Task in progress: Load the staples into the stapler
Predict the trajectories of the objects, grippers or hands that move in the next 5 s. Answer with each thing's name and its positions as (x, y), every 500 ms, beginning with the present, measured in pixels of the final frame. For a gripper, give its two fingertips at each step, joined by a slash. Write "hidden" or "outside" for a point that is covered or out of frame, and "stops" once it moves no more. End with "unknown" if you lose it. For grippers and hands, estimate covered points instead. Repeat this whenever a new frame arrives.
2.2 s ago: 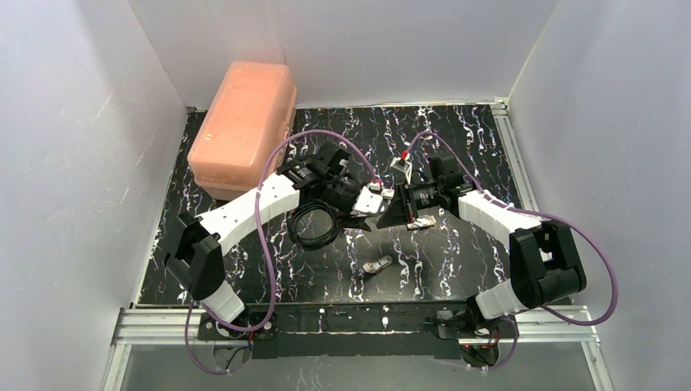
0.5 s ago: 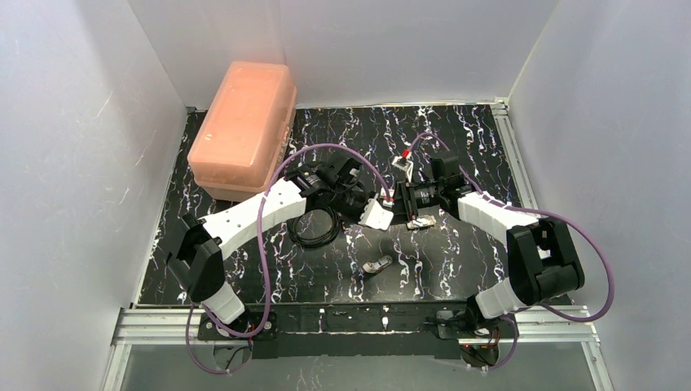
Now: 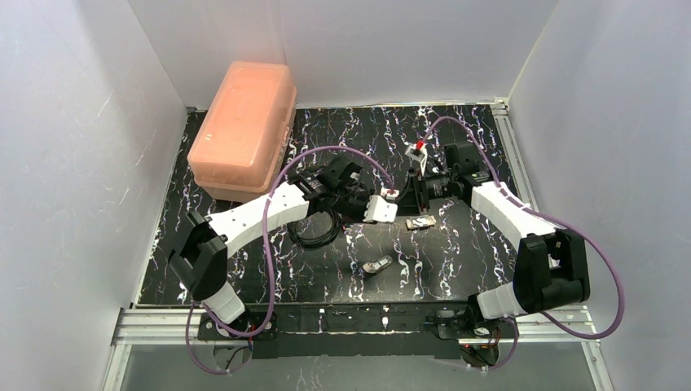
light blue and metal stapler: hidden (361, 210) (361, 210) (361, 210) (361, 210) (361, 212) (362, 213) (366, 216) (371, 222) (374, 226) (376, 227)
robot's left gripper: (374, 218)/(373, 222) (373, 209)/(374, 213) (364, 201)/(366, 204) (359, 187)/(361, 191) (349, 188)/(351, 191) (346, 190)/(347, 193) (345, 191)/(347, 195) (345, 194)/(346, 197) (345, 199)/(347, 203) (349, 202)/(350, 207) (359, 205)/(359, 210)
robot's right gripper: (387, 212)/(388, 208) (407, 201)/(409, 196) (407, 204)/(409, 199) (384, 201)/(386, 193) (374, 210)/(375, 201) (376, 219)/(378, 212) (377, 218)/(380, 212) (377, 217)/(379, 214) (389, 230)/(391, 227) (392, 241)/(397, 232) (397, 228)/(403, 218)

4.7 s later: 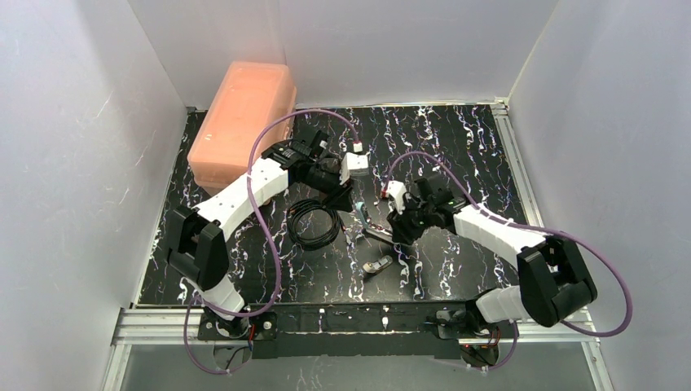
small strip of staples: (343, 253) (343, 253) hidden hidden hidden hidden hidden hidden hidden hidden (370, 224)
robot's left gripper: (352, 205)/(353, 210) (356, 209)/(356, 215) (335, 245)/(338, 254) (341, 246)/(347, 254) (342, 250)/(347, 256) (345, 247)/(349, 253) (346, 248)/(348, 251) (345, 242)/(347, 245) (358, 224)/(359, 226) (367, 222)/(367, 223) (371, 220)/(371, 221)
robot's right gripper: (393, 239)/(399, 229) (398, 224)/(403, 214) (400, 221)/(406, 211) (403, 218)/(409, 208) (403, 218)/(410, 207) (404, 218)/(411, 207) (403, 219)/(409, 208) (398, 205)/(402, 193) (389, 208)/(388, 194) (384, 216)/(381, 202) (380, 224)/(376, 211)

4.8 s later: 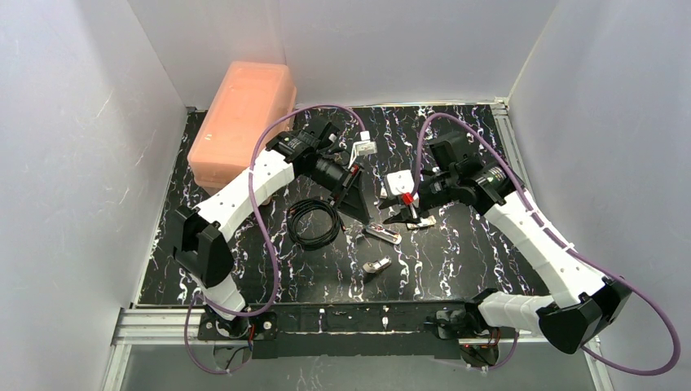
small strip of staples: (369, 225) (371, 224) (372, 224) (372, 224) (373, 224) (373, 223) (369, 219) (368, 206) (367, 196) stops
robot's left gripper: (370, 221)/(370, 222) (371, 221)/(371, 222) (371, 221)/(371, 222) (372, 221)/(372, 222) (372, 222)/(372, 222) (372, 221)/(372, 222) (365, 205)/(367, 215) (334, 165)/(349, 189) (342, 164)/(348, 188) (362, 170)/(362, 190) (370, 184)/(367, 200)
robot's right gripper: (382, 222)/(378, 209) (377, 225)/(374, 215) (375, 225)/(373, 216) (374, 223)/(372, 217) (373, 222)/(373, 219) (373, 221)/(373, 220) (373, 220)/(373, 220) (371, 208)/(371, 208) (373, 193)/(373, 193) stops

